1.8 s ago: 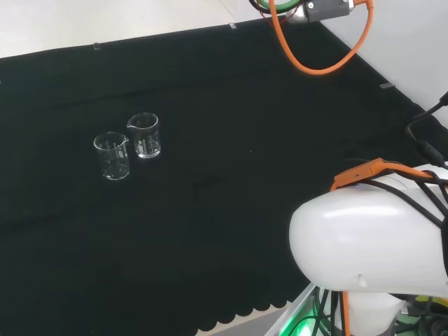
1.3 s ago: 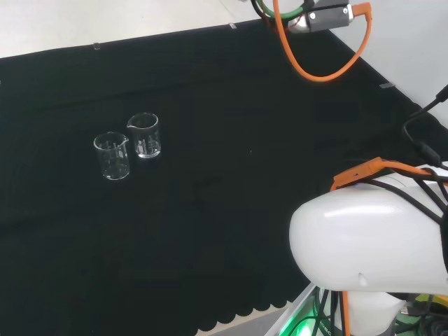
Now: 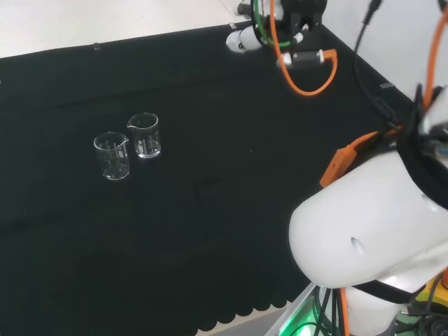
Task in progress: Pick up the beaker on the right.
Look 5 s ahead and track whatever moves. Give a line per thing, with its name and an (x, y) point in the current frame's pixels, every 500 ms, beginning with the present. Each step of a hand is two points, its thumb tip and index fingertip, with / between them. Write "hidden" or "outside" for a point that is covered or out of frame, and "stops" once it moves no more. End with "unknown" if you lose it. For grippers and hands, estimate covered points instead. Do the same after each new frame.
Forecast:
black and white robot hand: (228, 43)/(238, 10) (217, 66)/(222, 34) (200, 68)/(203, 34) (188, 90)/(189, 60) (176, 102)/(175, 73) (169, 111)/(164, 83) (166, 119)/(159, 90) (163, 125)/(154, 94) (158, 132)/(149, 99) (154, 137)/(143, 103) (150, 138)/(138, 105)

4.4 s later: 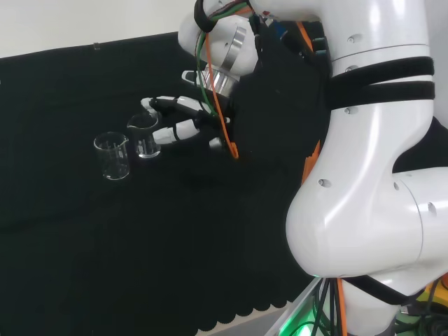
black and white robot hand: (155, 137)/(143, 103) (151, 138)/(139, 105) (148, 139)/(137, 107) (147, 140)/(136, 108) (145, 140)/(134, 109) (143, 140)/(132, 110) (142, 140)/(132, 110) (138, 142)/(127, 113) (137, 142)/(126, 114) (138, 143)/(131, 117) (138, 144)/(133, 119)

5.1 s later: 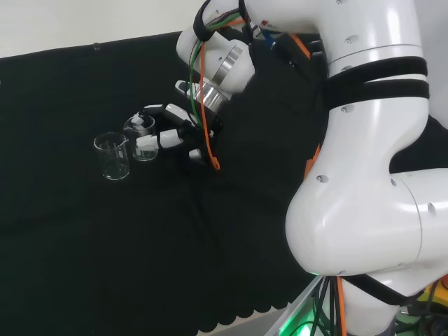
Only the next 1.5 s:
clear glass beaker: (141, 138) (143, 127) (149, 119) (153, 114)
black and white robot hand: (138, 144)/(133, 120) (139, 133)/(135, 109) (144, 125)/(140, 100) (148, 121)/(143, 96)

